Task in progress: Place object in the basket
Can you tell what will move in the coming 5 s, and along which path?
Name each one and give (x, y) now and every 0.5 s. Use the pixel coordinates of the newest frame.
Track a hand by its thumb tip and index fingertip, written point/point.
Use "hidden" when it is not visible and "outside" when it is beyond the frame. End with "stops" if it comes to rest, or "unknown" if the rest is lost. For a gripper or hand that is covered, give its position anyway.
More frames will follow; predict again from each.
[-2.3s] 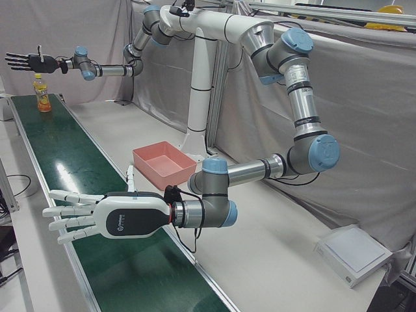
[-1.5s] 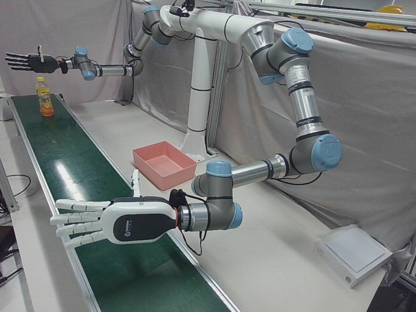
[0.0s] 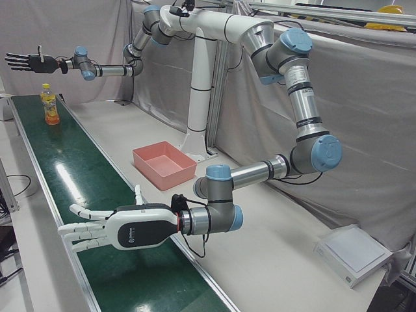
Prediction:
orange drink bottle with yellow cap: (49, 105) (51, 108) (53, 111) (55, 114) (57, 117) (60, 120) (62, 123) (65, 127) (68, 131) (70, 135) (73, 139)
right robot hand: (138, 186)/(71, 207) (138, 184)/(70, 207) (137, 183)/(69, 207) (137, 182)/(69, 206) (137, 182)/(69, 206) (137, 182)/(69, 205) (136, 181)/(69, 205) (136, 180)/(69, 204) (136, 178)/(68, 201) (135, 175)/(66, 196) (133, 174)/(65, 195)

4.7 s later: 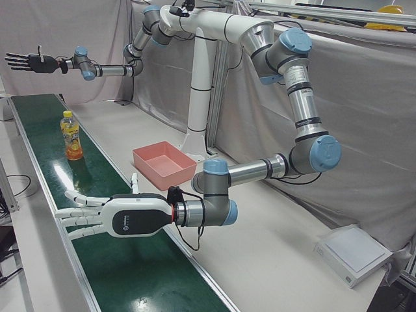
orange drink bottle with yellow cap: (72, 136) (75, 141) (78, 146) (81, 151) (85, 156) (88, 161) (92, 168) (97, 175) (102, 182) (107, 187) (111, 187)
right robot hand: (135, 174)/(66, 193) (132, 174)/(65, 196) (130, 171)/(62, 193) (127, 165)/(57, 186) (124, 158)/(52, 179) (124, 159)/(52, 180) (125, 164)/(55, 186) (125, 165)/(56, 186) (125, 164)/(58, 184) (124, 164)/(65, 182) (121, 165)/(85, 176)

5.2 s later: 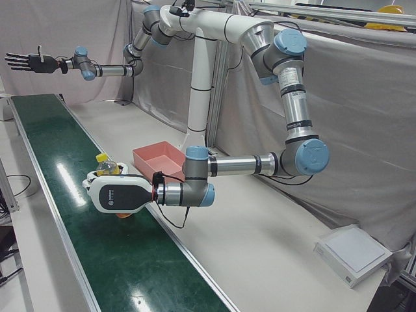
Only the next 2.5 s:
orange drink bottle with yellow cap: (113, 187) (121, 170) (129, 154) (138, 140) (150, 139) (157, 138)
right robot hand: (120, 165)/(94, 174) (127, 152)/(104, 159) (135, 138)/(114, 144) (143, 126)/(124, 131) (154, 126)/(138, 131) (161, 125)/(146, 131)

